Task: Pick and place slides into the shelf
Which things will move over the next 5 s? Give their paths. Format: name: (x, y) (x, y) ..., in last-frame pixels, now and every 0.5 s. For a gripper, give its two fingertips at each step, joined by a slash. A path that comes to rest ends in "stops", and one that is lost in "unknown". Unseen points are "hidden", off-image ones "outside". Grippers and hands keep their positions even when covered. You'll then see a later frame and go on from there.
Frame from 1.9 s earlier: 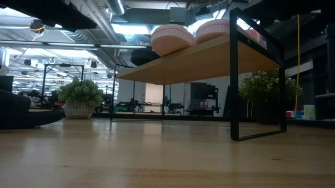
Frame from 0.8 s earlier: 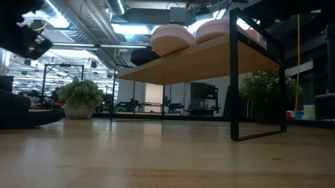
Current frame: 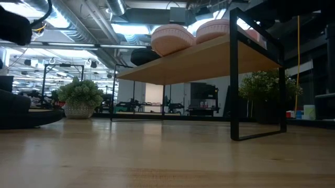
black slide sandal: (18, 112) (27, 112) (53, 112) (54, 112) (55, 112) (56, 112) (60, 112) (63, 112) stops
robot's left gripper: outside (6, 99)/outside (55, 91)/(50, 91) (57, 93)/(51, 94) (61, 98)/(54, 101) (69, 96)/(62, 99) (76, 94)/(70, 96) (69, 99)/(62, 100) (79, 95)/(74, 97) (79, 95)/(73, 98) (81, 108)/(75, 112)
robot's right gripper: (244, 14)/(244, 14) (245, 16)/(244, 17) (245, 17)/(245, 17) (246, 22)/(246, 22) stops

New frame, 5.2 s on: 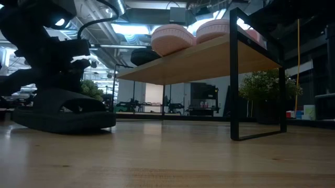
black slide sandal: (63, 112) (62, 112) (59, 111) (56, 111) (54, 112) (54, 112) (56, 112) (57, 112) (60, 112) stops
robot's left gripper: (84, 107)/(78, 111) (76, 111)/(70, 115) (59, 116)/(54, 119) (53, 118)/(49, 120) (51, 106)/(46, 107) (63, 100)/(58, 102) (67, 98)/(62, 100) (68, 97)/(62, 99) (72, 96)/(65, 97) (60, 95)/(55, 96) (65, 76)/(61, 71)

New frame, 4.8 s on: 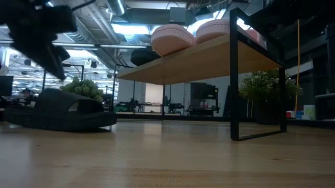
black slide sandal: (60, 112) (60, 112) (60, 112) (62, 112) (64, 113) (66, 113) (77, 110) (83, 76) (94, 39) (108, 22) (124, 29)
robot's left gripper: (63, 81)/(58, 79) (63, 80)/(62, 75) (63, 80)/(63, 73) (58, 95)/(59, 87) (64, 95)/(66, 87) (74, 100)/(77, 94) (85, 96)/(85, 96) (81, 67)/(81, 67) (95, 26)/(95, 26) outside (129, 7)/(129, 7)

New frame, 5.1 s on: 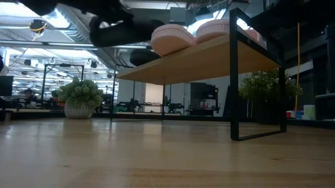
black slide sandal: (127, 32) (132, 43) (140, 44) (143, 45) (140, 52) (138, 58) (139, 59) (140, 60) (137, 61) stops
robot's left gripper: (132, 14)/(132, 14) (137, 24)/(137, 24) (150, 22)/(150, 22) (157, 26)/(157, 26) (154, 38)/(154, 38) (153, 43)/(153, 43) (158, 48)/(160, 46) (158, 51)/(164, 46) (156, 55)/(164, 50) (152, 50)/(160, 45) (148, 45)/(156, 40)

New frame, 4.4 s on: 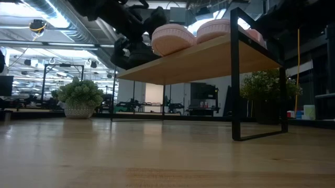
robot's left gripper: (153, 51)/(161, 45) (148, 48)/(156, 43) (149, 39)/(157, 35) (143, 33)/(148, 38) (140, 51)/(143, 57) (140, 50)/(141, 57) (144, 47)/(145, 52) (145, 50)/(146, 53) (146, 52)/(147, 55) (150, 53)/(151, 56) (150, 57)/(151, 60)

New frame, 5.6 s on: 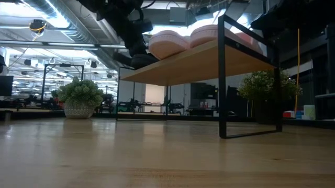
robot's left gripper: (148, 58)/(148, 58) (151, 58)/(151, 58) (148, 61)/(148, 61) (143, 64)/(144, 66) (142, 62)/(144, 64) (138, 54)/(139, 56) (128, 36)/(129, 36) (121, 20)/(121, 20) (99, 32)/(99, 32) (95, 43)/(95, 43) (94, 46)/(94, 46)
robot's right gripper: (254, 25)/(253, 25) (254, 25)/(253, 25) (254, 25)/(253, 25) (254, 25)/(253, 25) (254, 25)/(253, 25) (254, 25)/(253, 25) (253, 23)/(253, 23) (254, 0)/(254, 1) outside outside (275, 2)/(274, 3)

